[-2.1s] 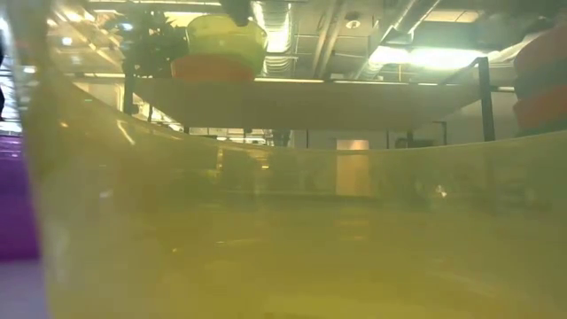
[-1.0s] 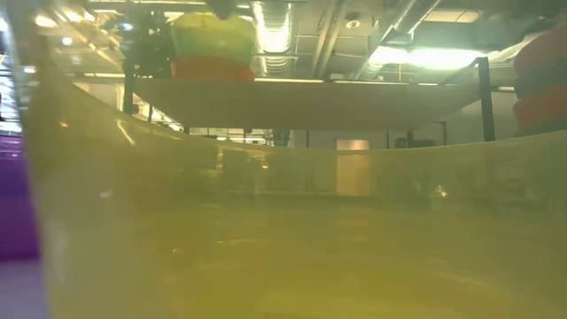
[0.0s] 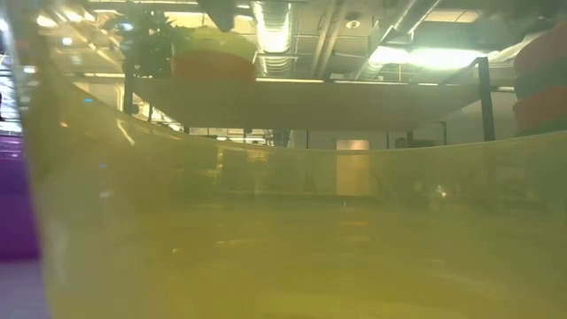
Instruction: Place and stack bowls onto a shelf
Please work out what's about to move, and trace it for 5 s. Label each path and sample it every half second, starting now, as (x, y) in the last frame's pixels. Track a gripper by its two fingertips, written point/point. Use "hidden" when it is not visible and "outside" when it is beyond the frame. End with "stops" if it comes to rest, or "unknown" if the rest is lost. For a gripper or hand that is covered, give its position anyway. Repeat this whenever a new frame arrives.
translucent yellow bowl: (306, 173) (306, 173) (306, 173) (306, 173) (306, 173) (319, 173) (338, 173) hidden hidden (256, 1) (211, 6)
robot's left gripper: (230, 33)/(231, 31) outside outside (392, 51)/outside (358, 120)/(376, 91) (331, 188)/(341, 178) (356, 165)/(356, 165) outside outside (250, 10)/(250, 10) (175, 1)/(175, 1)

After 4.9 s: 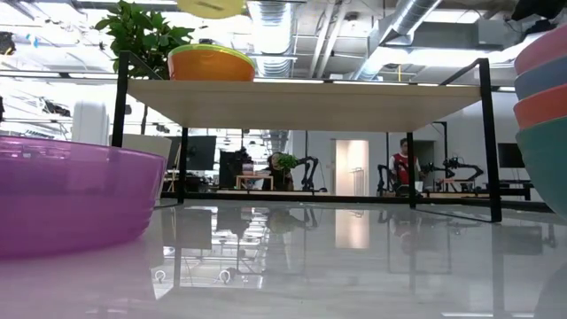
translucent yellow bowl: (211, 1) (213, 25) (214, 37) (213, 52) (213, 55) (214, 56) (217, 59) stops
robot's left gripper: outside (188, 34)/(188, 34) (189, 43)/(189, 43) (190, 48)/(193, 47) (182, 45)/(197, 39) (188, 33)/(189, 33) (197, 23)/(197, 23) outside (52, 67)/(41, 39) (30, 182)/(37, 174) (66, 121)/(67, 107)

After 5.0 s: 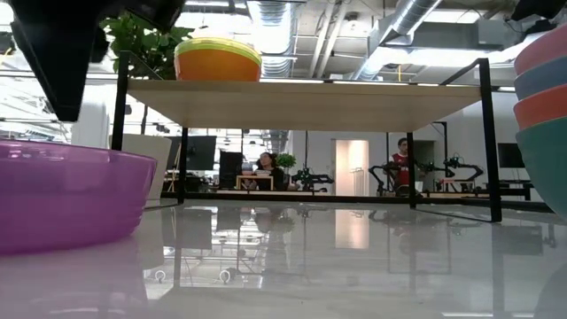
translucent purple bowl: (56, 196) (56, 196) (71, 197) (83, 198) (90, 198) (90, 198) (90, 198) (90, 198) (190, 43) (217, 13) (219, 25)
robot's left gripper: (66, 121)/(67, 107) (35, 182)/(44, 180) (29, 191)/(31, 189) outside (138, 27)/(146, 14) (100, 132)/(119, 107) (86, 166)/(101, 145) (47, 209)/(55, 195) (134, 80)/(134, 80) outside (210, 48)/(210, 48)

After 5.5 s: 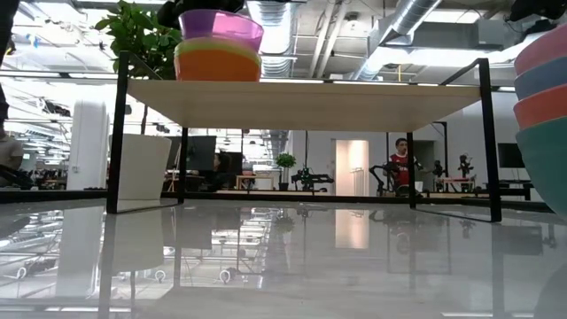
translucent purple bowl: (221, 36) (219, 41) (218, 46) (216, 51) (217, 55) stops
robot's left gripper: (206, 50)/(206, 50) (204, 52)/(209, 47) (211, 35)/(216, 30) (200, 52)/(200, 52) outside outside outside outside (493, 35)/outside (492, 76)/(551, 38) (483, 100)/(526, 75)

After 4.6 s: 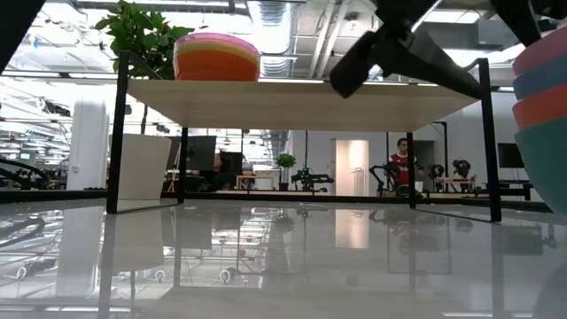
large pink bowl: (550, 69) hidden hidden hidden (418, 0) (369, 26) (343, 47) (336, 57) (332, 58) stops
large blue bowl: (551, 96) (551, 92) (551, 87) stops
robot's left gripper: (491, 88)/(549, 53) (490, 97)/(521, 79) (522, 77)/(523, 77) outside outside (320, 46)/(320, 46) (306, 61)/(306, 61) (303, 64)/(307, 62) (314, 57)/(326, 47) outside outside

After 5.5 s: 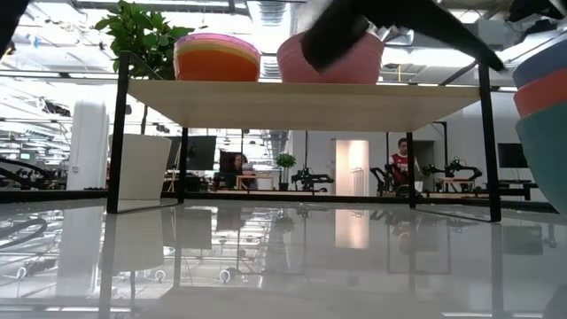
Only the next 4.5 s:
large blue bowl: (551, 83) (558, 82) hidden hidden hidden hidden (335, 7) (334, 19) (333, 37) (330, 51)
large coral bowl: (551, 112) (558, 110) (563, 99) stops
large teal bowl: (551, 154) (558, 151) (565, 140) stops
robot's left gripper: (515, 56)/outside (540, 82)/outside outside outside outside outside (298, 14)/(298, 14) (299, 38)/(299, 38) (301, 45)/(301, 45) (297, 48)/(305, 42)

